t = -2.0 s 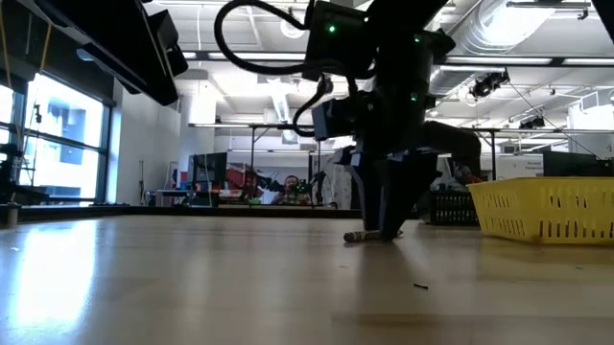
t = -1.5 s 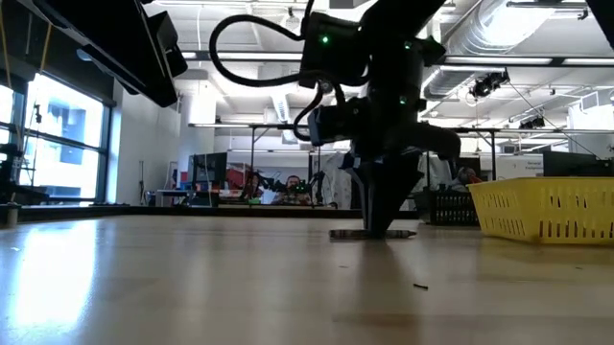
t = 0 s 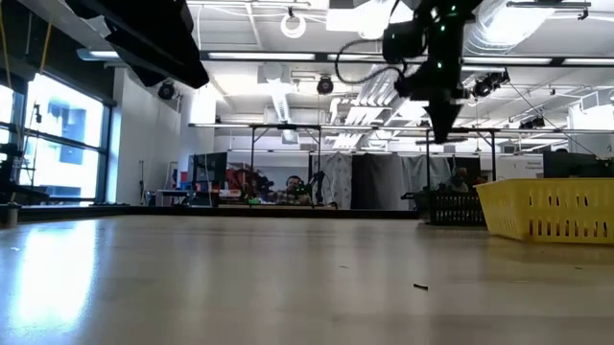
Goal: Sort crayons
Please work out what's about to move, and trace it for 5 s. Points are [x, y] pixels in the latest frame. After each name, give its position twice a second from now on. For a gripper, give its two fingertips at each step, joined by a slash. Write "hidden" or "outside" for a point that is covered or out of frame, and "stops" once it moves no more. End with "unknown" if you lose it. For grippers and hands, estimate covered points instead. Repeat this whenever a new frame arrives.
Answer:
grey crayon: [440, 141] [447, 163] [448, 164] hidden hidden hidden hidden hidden hidden hidden hidden
robot's left gripper: [203, 76]/[195, 58] [202, 76]/[194, 57] [202, 76]/[194, 58] [217, 82]/[211, 66] [286, 62]/[287, 51] [322, 63]/[326, 57] [319, 79]/[322, 77] [313, 98]/[315, 97] stops
robot's right gripper: [440, 142]/[440, 142] [453, 165]/[453, 165] [456, 165]/[458, 165] [478, 125]/[482, 128] [472, 33]/[476, 47] outside outside outside outside outside outside

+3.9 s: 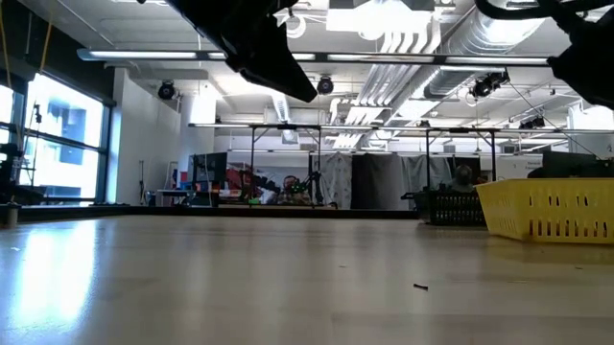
brown crayon: hidden hidden hidden hidden hidden hidden hidden [496, 126] [516, 142] [530, 169] [533, 179]
robot's right gripper: outside outside outside outside outside outside [603, 163]/[603, 163] [496, 127]/[496, 127] [500, 118]/[501, 118] [531, 177]/[531, 177] [532, 185]/[533, 185]

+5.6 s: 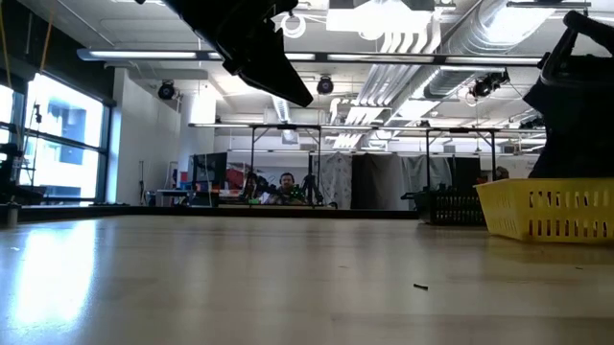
robot's left gripper: [309, 103]/[310, 102] [310, 102]/[312, 100] [322, 70]/[327, 66] [324, 6]/outside outside outside outside outside outside outside outside
robot's right gripper: [527, 193]/[539, 195] [472, 75]/[480, 83] outside [454, 22]/[443, 31] [475, 35]/[461, 50] [494, 45]/[480, 58] [475, 64]/[468, 73] [464, 84]/[461, 92] [459, 93]/[457, 100] [459, 101]/[457, 108] [460, 105]/[458, 113]

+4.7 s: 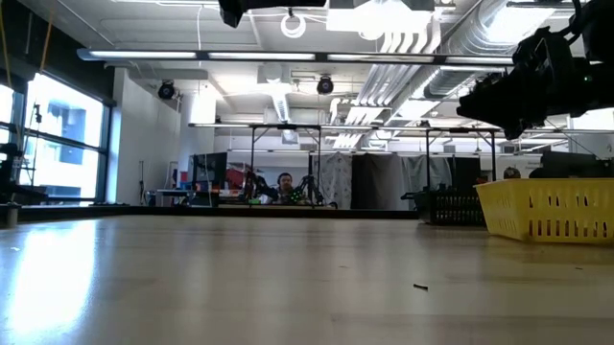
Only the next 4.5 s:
robot's left gripper: outside outside [261, 69]/[260, 65] [184, 102]/[182, 98] [164, 105]/[161, 101] [159, 96]/[155, 91] [160, 89]/[158, 83] stops
robot's right gripper: [460, 104]/[457, 112] [460, 105]/[458, 113] [460, 108]/[458, 115] [461, 120]/[459, 127] stops

